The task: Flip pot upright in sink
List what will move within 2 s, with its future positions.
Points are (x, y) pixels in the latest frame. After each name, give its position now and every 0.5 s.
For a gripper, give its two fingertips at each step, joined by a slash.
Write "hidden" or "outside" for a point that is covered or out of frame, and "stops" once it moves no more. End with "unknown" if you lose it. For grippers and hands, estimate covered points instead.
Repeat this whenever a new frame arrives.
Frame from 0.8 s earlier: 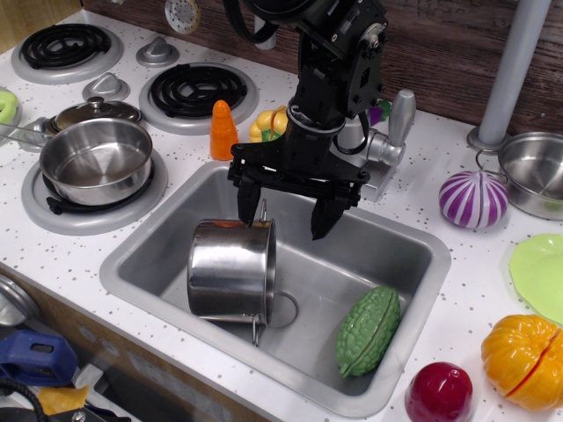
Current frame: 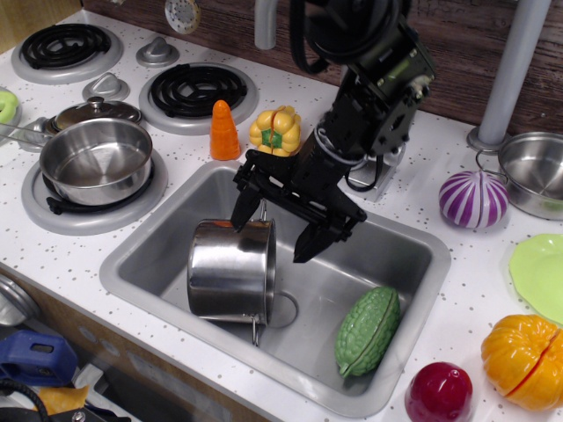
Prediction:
steel pot: (232, 271) (230, 272) (218, 269) (224, 269) (249, 277)
black robot gripper: (236, 230)/(296, 262) (222, 231)/(273, 260) (202, 230)/(242, 248) (193, 237)/(222, 247) (200, 254)/(222, 261)

